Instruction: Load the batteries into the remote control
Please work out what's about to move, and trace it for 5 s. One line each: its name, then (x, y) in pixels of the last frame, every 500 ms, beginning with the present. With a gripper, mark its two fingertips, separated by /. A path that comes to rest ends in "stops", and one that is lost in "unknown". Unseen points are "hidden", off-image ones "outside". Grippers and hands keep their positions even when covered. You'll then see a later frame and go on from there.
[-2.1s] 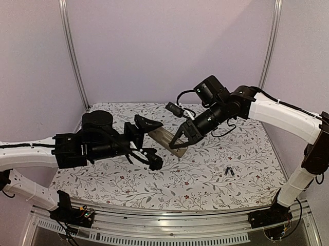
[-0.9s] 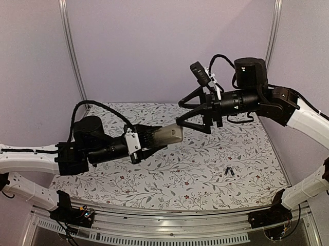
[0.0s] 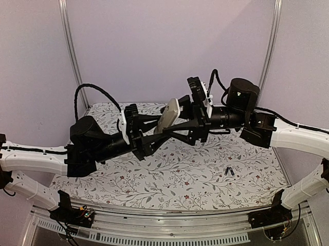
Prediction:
beige remote control: (167, 118) (173, 125) (178, 132) (178, 130) (177, 128) (177, 128) (177, 126) (177, 124) (177, 122) (178, 121) (180, 121)
beige battery cover: (164, 122) (169, 128) (175, 134) (174, 132) (174, 130) (174, 129) (174, 128) (173, 126) (173, 124) (175, 124) (177, 123)
robot's left gripper: (166, 119)/(172, 132) (166, 114)/(175, 140) (157, 104)/(163, 115) (167, 119)/(172, 124) (168, 124)/(172, 126) (169, 122)/(172, 124) (170, 120)/(172, 121) (170, 117)/(173, 119) (171, 112)/(173, 114) (174, 112)/(176, 114) (174, 111)/(176, 113)
robot's right gripper: (163, 131)/(161, 112) (164, 130)/(162, 116) (175, 141)/(173, 124) (174, 138)/(172, 122) (174, 138)/(172, 122) (173, 136)/(173, 120) (173, 136)/(173, 120) (173, 132)/(172, 116) (172, 132)/(172, 116) (172, 131)/(173, 115) (175, 129)/(175, 113)

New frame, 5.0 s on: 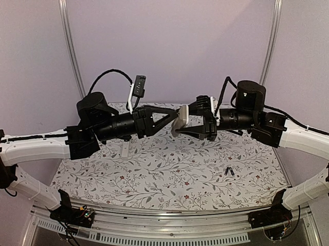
beige remote control: (180, 121) (189, 115) (189, 115) (188, 113) (187, 107) (185, 105) (185, 105) (186, 109) (186, 114) (184, 116) (184, 117)
beige battery cover: (177, 123) (184, 119) (184, 119) (183, 117) (182, 112) (181, 109) (181, 110) (182, 113) (182, 117) (180, 120) (180, 120)
robot's left gripper: (173, 111)/(176, 113) (158, 105)/(165, 131) (178, 119)/(184, 146) (182, 121)/(186, 135) (181, 116)/(187, 130) (181, 114)/(187, 128) (181, 116)/(187, 130) (164, 104)/(171, 122) (174, 101)/(181, 127) (185, 102)/(190, 117) (185, 102)/(190, 116)
robot's right gripper: (176, 129)/(176, 113) (188, 123)/(184, 106) (187, 123)/(182, 107) (186, 123)/(181, 107) (186, 123)/(180, 101) (182, 124)/(176, 100) (178, 122)/(174, 107) (181, 124)/(178, 108) (179, 127)/(177, 112) (178, 131)/(176, 116) (178, 133)/(175, 112)

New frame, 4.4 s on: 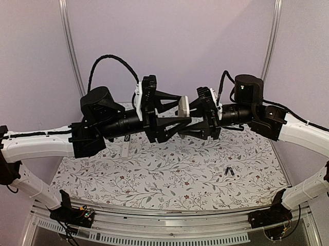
robot's left gripper: (184, 99)/(191, 119) (185, 102)/(190, 117) (185, 102)/(189, 117) (185, 104)/(190, 118) (183, 102)/(189, 127) (170, 104)/(174, 119) (174, 108)/(178, 116) (178, 105)/(179, 108) stops
robot's right gripper: (178, 131)/(176, 115) (178, 132)/(176, 115) (178, 130)/(175, 108) (178, 127)/(175, 112) (178, 128)/(176, 112) (182, 126)/(179, 109) stops

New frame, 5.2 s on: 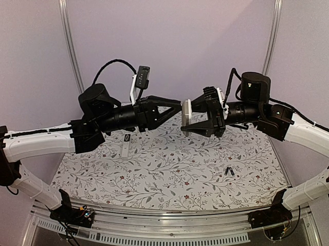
beige remote control: (187, 117) (185, 115) (185, 111) (185, 108) (185, 104) (189, 104) (191, 103) (193, 103) stops
beige battery cover: (184, 119) (183, 117) (182, 113) (182, 110) (182, 106) (185, 106) (187, 105) (189, 105) (189, 104) stops
robot's left gripper: (180, 105)/(181, 108) (180, 102)/(181, 107) (179, 99)/(180, 103) (180, 95)/(181, 100) (176, 100)/(179, 105) (173, 102)/(177, 108) (179, 91)/(182, 99) (182, 88)/(187, 95) (183, 89)/(188, 94) (186, 92)/(190, 97) (185, 94)/(188, 97)
robot's right gripper: (181, 126)/(179, 110) (180, 123)/(179, 107) (179, 120)/(178, 103) (178, 117)/(178, 99) (178, 112)/(179, 95) (182, 115)/(183, 97) (190, 112)/(187, 93) (188, 114)/(185, 95) (187, 112)/(185, 93) stops

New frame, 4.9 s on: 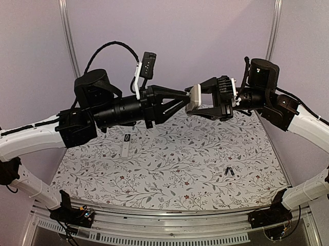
robot's left gripper: (185, 94)/(188, 98) (184, 90)/(188, 93) (187, 92)/(190, 95) (187, 90)/(190, 94) (188, 92)/(191, 96) (188, 92)/(190, 95) (188, 91)/(191, 94) (188, 91)/(191, 95) (189, 90)/(192, 95) stops

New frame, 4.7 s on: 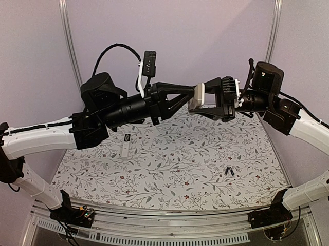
beige remote control: (196, 98) (196, 101) (195, 110) (193, 135) (190, 148) (188, 138) (189, 118) (190, 116) (191, 114) (188, 116) (174, 135)
beige battery cover: (193, 100) (192, 102) (187, 109) (176, 140) (192, 166) (210, 173) (214, 173) stops
robot's left gripper: (190, 89)/(193, 92) (188, 92)/(192, 94) (174, 98)/(178, 100) (166, 137)/(170, 140) (162, 159)/(167, 161) (160, 147)/(167, 153) (161, 125)/(164, 149) (185, 119)/(189, 145) (187, 116)/(192, 134) (184, 117)/(189, 133) (165, 149)/(169, 161)
robot's right gripper: (190, 110)/(189, 91) (189, 111)/(189, 93) (189, 119)/(189, 102) (189, 145)/(189, 131) (186, 159)/(187, 148) (184, 148)/(186, 137) (187, 123)/(183, 107) (187, 124)/(181, 107) (187, 124)/(181, 106) (186, 127)/(178, 100) (194, 100)/(202, 80)

